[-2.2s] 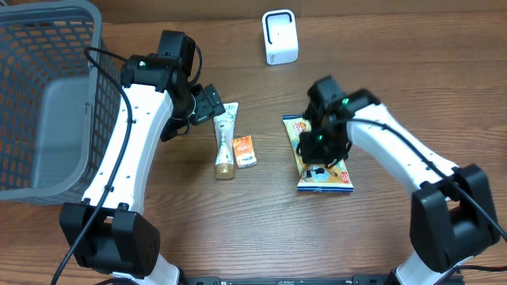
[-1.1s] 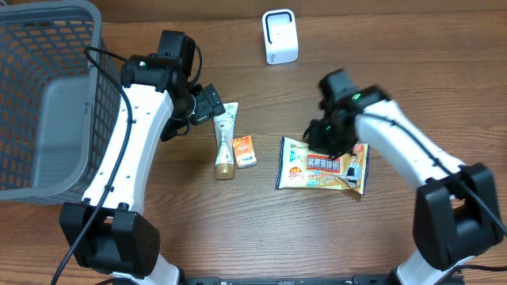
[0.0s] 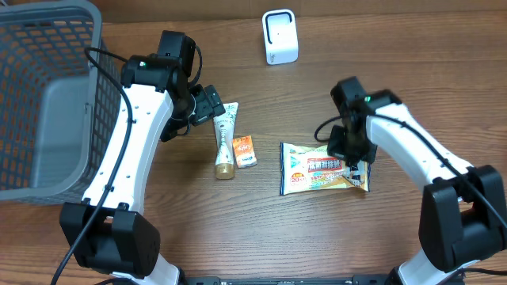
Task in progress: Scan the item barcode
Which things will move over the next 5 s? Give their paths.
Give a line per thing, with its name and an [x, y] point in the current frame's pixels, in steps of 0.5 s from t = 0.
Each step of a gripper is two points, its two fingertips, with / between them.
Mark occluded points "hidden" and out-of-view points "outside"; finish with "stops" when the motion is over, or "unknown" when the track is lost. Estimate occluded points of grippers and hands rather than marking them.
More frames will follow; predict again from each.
yellow printed wipes packet: [325, 168] [326, 169] [326, 169] [326, 169] [326, 169] [326, 169] [326, 169] [329, 162] [298, 119] stops
robot's left gripper: [178, 133]/[215, 114] [178, 133]/[215, 114] [178, 133]/[215, 114] [202, 132]/[236, 112] [242, 139]/[282, 132] [270, 158]/[305, 155] [290, 167]/[310, 164] [294, 156]/[294, 156] [262, 113]/[262, 113] [270, 131]/[270, 131] [236, 111]/[267, 100]
robot's right gripper: [344, 160]/[344, 160] [362, 166]/[362, 166] [355, 109]/[397, 119] [356, 92]/[397, 104] [356, 90]/[396, 102] [365, 94]/[407, 105] [400, 97]/[441, 113] [400, 97]/[441, 113] [400, 97]/[441, 113] [400, 97]/[441, 113] [409, 85]/[452, 99]

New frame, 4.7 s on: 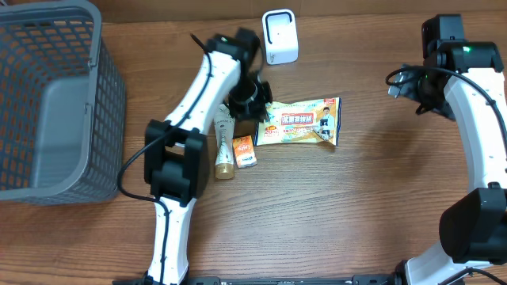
yellow printed wipes packet: [299, 122] [299, 122] [298, 122] [298, 125] [291, 124] [287, 122] [289, 123] [289, 124] [288, 126] [293, 131] [305, 139]
robot's left gripper: [263, 117]/[265, 116] [239, 107]/[263, 99] [254, 98]/[254, 97] [276, 104]/[276, 104] [248, 118]/[248, 117] [260, 111]/[260, 111] [266, 130]/[266, 130] [245, 112]/[245, 112] [211, 96]/[246, 82] [184, 104]/[218, 87] [184, 107]/[218, 91]
robot's right gripper: [402, 90]/[444, 106] [400, 75]/[439, 93] [339, 74]/[339, 74] [319, 117]/[319, 117] [345, 133]/[345, 133] [317, 111]/[317, 111] [309, 127]/[309, 127] [345, 133]/[345, 133] [314, 93]/[315, 93] [289, 119]/[289, 119] [316, 145]/[316, 145]

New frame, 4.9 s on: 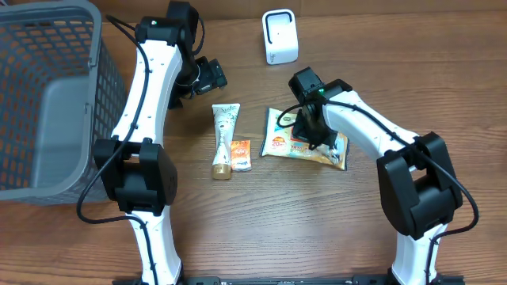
robot's left gripper: [184, 106]/[218, 90] [200, 119]/[235, 102] [239, 128]/[276, 118] [255, 119]/[290, 112] [249, 120]/[284, 115] [261, 131]/[291, 125] [278, 135]/[283, 133] [258, 127]/[258, 127] [231, 84]/[250, 82] [228, 109]/[266, 105] [202, 112]/[238, 101]
robot's right gripper: [312, 141]/[312, 141] [330, 117]/[353, 121] [379, 101]/[417, 117] [389, 101]/[427, 118] [389, 101]/[427, 118] [389, 101]/[427, 118] [389, 101]/[427, 118] [389, 101]/[427, 118] [389, 101]/[427, 118] [385, 97]/[422, 115] [339, 110]/[369, 125]

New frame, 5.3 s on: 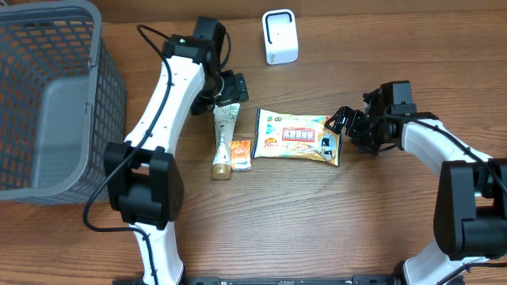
yellow printed wipes packet: [299, 137] [296, 139] [316, 134] [351, 124] [342, 128] [312, 138] [313, 136] [315, 135] [312, 131] [304, 125] [294, 125]
robot's left gripper: [213, 110]/[243, 101] [263, 128]/[270, 126] [266, 128]/[267, 128] [259, 119]/[264, 118] [247, 107]/[254, 104] [226, 111]/[234, 109] [262, 116]/[262, 115] [296, 140]/[296, 140] [300, 138]/[300, 138] [276, 127]/[278, 126] [212, 82]/[214, 82]
robot's right gripper: [325, 126]/[350, 140] [312, 130]/[330, 146] [311, 144]/[312, 145] [345, 130]/[345, 130] [381, 108]/[381, 108] [328, 133]/[328, 133] [332, 114]/[332, 114] [341, 114]/[341, 114] [295, 108]/[295, 108] [279, 112]/[279, 112] [258, 123]/[273, 127]

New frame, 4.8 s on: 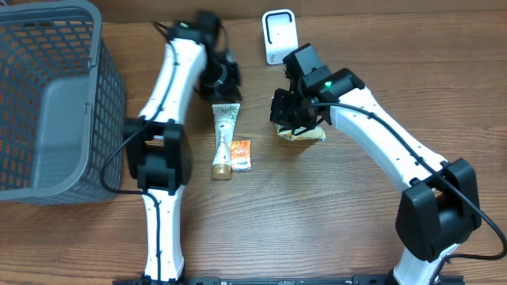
yellow printed wipes packet: [299, 120] [285, 133] [289, 130] [292, 132] [295, 140] [297, 146] [296, 143] [286, 127] [284, 123] stops
robot's left gripper: [235, 99]/[237, 99] [206, 73]/[210, 72] [254, 113]/[254, 113] [263, 128]/[263, 128] [241, 107]/[241, 107] [273, 117]/[273, 117] [264, 149]/[264, 149] [247, 109]/[247, 109] [212, 83]/[216, 81] [202, 94]/[226, 85] [194, 98]/[230, 85]
robot's right gripper: [274, 120]/[274, 120] [247, 126]/[276, 131] [310, 96]/[316, 98] [308, 116]/[308, 116] [319, 131]/[319, 131] [318, 135]/[322, 137] [332, 144]/[336, 145] [318, 134]/[328, 138] [309, 126]/[317, 129] [288, 129]/[289, 129] [286, 122]/[286, 122]

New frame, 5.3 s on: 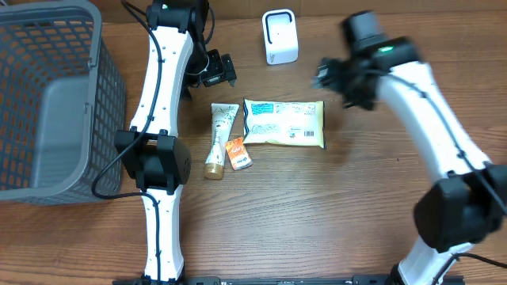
yellow printed wipes packet: [284, 123] [284, 123] [284, 123] [284, 123] [299, 126] [294, 120] [282, 112] [282, 112] [282, 112] [276, 113] [269, 114]
robot's left gripper: [194, 99]/[230, 86] [222, 108]/[257, 98] [242, 119]/[273, 110] [246, 121]/[275, 113] [262, 114]/[278, 109] [272, 117]/[272, 117] [255, 77]/[255, 77] [228, 80]/[242, 76] [242, 93]/[246, 92] [262, 111]/[262, 111] [261, 111]/[261, 111]
robot's right gripper: [323, 85]/[358, 100] [353, 99]/[386, 116] [349, 107]/[382, 123] [349, 107]/[382, 123] [342, 113]/[373, 130] [327, 125]/[346, 137] [323, 124]/[342, 136] [325, 121]/[346, 135] [306, 112]/[329, 125] [291, 115]/[305, 122] [281, 110]/[300, 121]

